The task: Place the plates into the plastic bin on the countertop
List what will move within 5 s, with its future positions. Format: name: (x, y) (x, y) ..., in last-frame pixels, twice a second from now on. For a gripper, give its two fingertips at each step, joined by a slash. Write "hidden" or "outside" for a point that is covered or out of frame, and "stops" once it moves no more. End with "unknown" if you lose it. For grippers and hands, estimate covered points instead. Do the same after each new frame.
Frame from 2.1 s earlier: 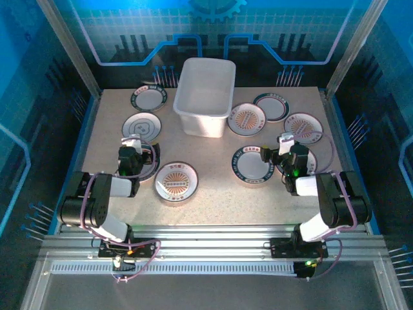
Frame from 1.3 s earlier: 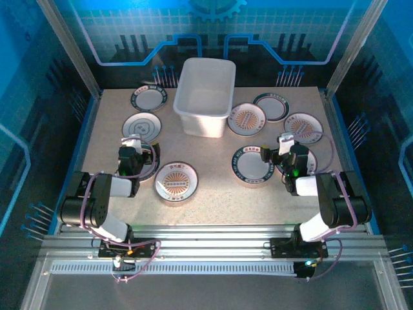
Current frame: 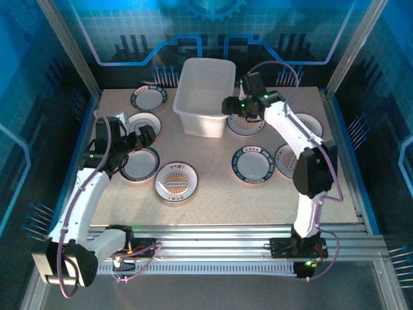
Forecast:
white plastic bin: (205, 97) (205, 98) (205, 98) (205, 98) (202, 110) (200, 123) (206, 130) stops
robot's left gripper: (130, 141)/(151, 132) (130, 150)/(151, 140) (128, 152)/(150, 142) (124, 152)/(146, 142) (112, 156)/(134, 143) (109, 169)/(128, 153) (113, 182)/(130, 165) (120, 182)/(134, 167) (124, 180)/(135, 167) (126, 183)/(135, 171) (126, 183)/(132, 175)
robot's right gripper: (226, 109)/(242, 111) (227, 111)/(236, 111) (225, 111)/(237, 111) (225, 110)/(233, 110) (226, 114)/(230, 114) (231, 134)/(236, 134) (236, 142)/(241, 142) (233, 141)/(246, 141) (240, 132)/(254, 132) (245, 136)/(256, 136) (250, 137)/(258, 137)

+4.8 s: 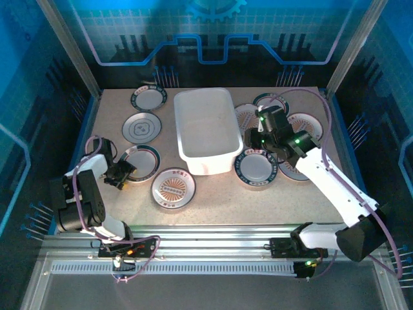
plate with green and red rim: (139, 163) (139, 163) (142, 161) (140, 159) (136, 149) (137, 129) (160, 111) (173, 107) (179, 108) (181, 109) (183, 109)
robot's left gripper: (126, 183)/(134, 173) (127, 182)/(131, 176) (129, 178)/(132, 175) (127, 169)/(127, 168) (123, 165)/(123, 164) (119, 145)/(120, 145) (138, 120)/(138, 120) (151, 118)/(151, 118) (156, 119)/(157, 118) (159, 119)/(159, 119) (160, 120)/(162, 118)
robot's right gripper: (248, 136)/(257, 136) (252, 138)/(259, 137) (252, 138)/(260, 138) (251, 139)/(259, 139) (246, 135)/(254, 135) (230, 133)/(239, 133) (197, 128)/(205, 130) (193, 130)/(199, 132) (197, 125)/(201, 128) (198, 123)/(200, 125) (200, 124)/(201, 124)

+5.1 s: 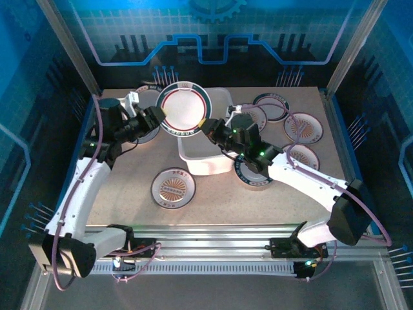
plate with green and red rim: (184, 109) (200, 105) (201, 104) (201, 109) (201, 114) (201, 122) (201, 127) (202, 130) stops
robot's left gripper: (158, 118)/(165, 113) (140, 113)/(150, 103) (135, 121)/(145, 109) (133, 123)/(143, 111) (133, 125)/(143, 113) (134, 129)/(144, 117) (133, 132)/(144, 120) (130, 137)/(142, 125) (130, 156)/(142, 143) (141, 176)/(154, 166) (146, 192)/(159, 184)
robot's right gripper: (201, 124)/(202, 124) (212, 121)/(212, 121) (209, 119)/(210, 119) (207, 122)/(207, 123) (207, 127)/(207, 127) (205, 134)/(205, 134) (205, 138)/(205, 138) (201, 128)/(206, 142) (197, 111)/(210, 125) (204, 118)/(220, 126) (213, 127)/(226, 133)

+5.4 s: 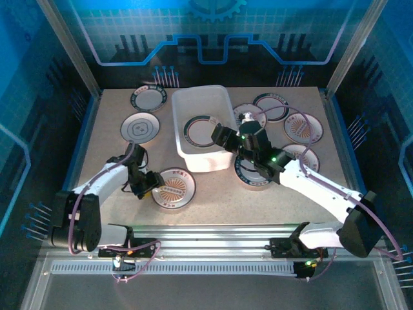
plate with orange sunburst: (173, 188) (173, 188) (174, 188) (175, 187) (176, 186) (175, 183) (168, 180) (149, 159) (147, 120) (170, 99) (182, 95)
robot's left gripper: (150, 194)/(162, 187) (153, 196)/(162, 191) (153, 196)/(160, 192) (154, 194)/(160, 192) (155, 193)/(158, 191) (155, 188)/(156, 187) (148, 182)/(149, 182) (132, 165)/(132, 165) (122, 130)/(122, 129) (152, 107)/(152, 107) (162, 102)/(162, 102)
robot's right gripper: (215, 131)/(226, 136) (221, 134)/(229, 138) (222, 136)/(231, 140) (223, 136)/(231, 140) (223, 136)/(231, 140) (223, 136)/(231, 141) (223, 136)/(231, 140) (222, 136)/(231, 141) (218, 126)/(228, 131) (197, 117)/(206, 121) (195, 113)/(199, 117)

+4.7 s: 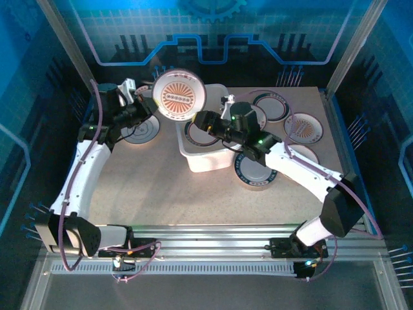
plate with orange sunburst: (179, 95) (184, 95) (186, 96) (192, 95) (196, 100) (201, 108) (203, 115) (203, 123) (202, 128) stops
robot's left gripper: (157, 104)/(157, 104) (163, 104)/(163, 104) (165, 107)/(165, 107) (159, 104)/(169, 98) (141, 104)/(152, 94) (132, 106)/(143, 95) (133, 109)/(143, 98) (134, 112)/(144, 101) (134, 113)/(144, 103) (134, 116)/(145, 105) (135, 120)/(145, 109)
robot's right gripper: (194, 118)/(202, 122) (196, 114)/(199, 117) (200, 114)/(201, 115) (204, 114)/(205, 114) (213, 108)/(213, 109) (213, 119)/(214, 120) (209, 122)/(209, 123) (205, 129)/(206, 130) (205, 133)/(206, 135) (202, 130)/(207, 141) (200, 125)/(210, 144)

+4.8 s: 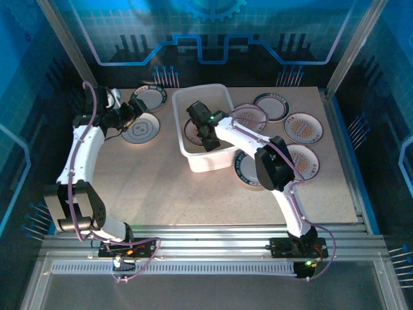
robot's left gripper: (135, 119)/(146, 108) (135, 120)/(145, 110) (129, 125)/(140, 113) (126, 141)/(136, 129) (129, 148)/(138, 135) (132, 149)/(140, 137) (132, 146)/(139, 134) (133, 145)/(137, 138) (134, 143)/(136, 140) (136, 141)/(136, 140) (134, 139)/(135, 139)
robot's right gripper: (200, 124)/(210, 144) (199, 127)/(210, 146) (195, 113)/(212, 128) (203, 104)/(225, 113) (226, 118)/(249, 124) (227, 121)/(248, 128) (224, 123)/(243, 128) (223, 122)/(241, 127) (223, 122)/(241, 127) (222, 126)/(239, 130) (225, 133)/(242, 137)

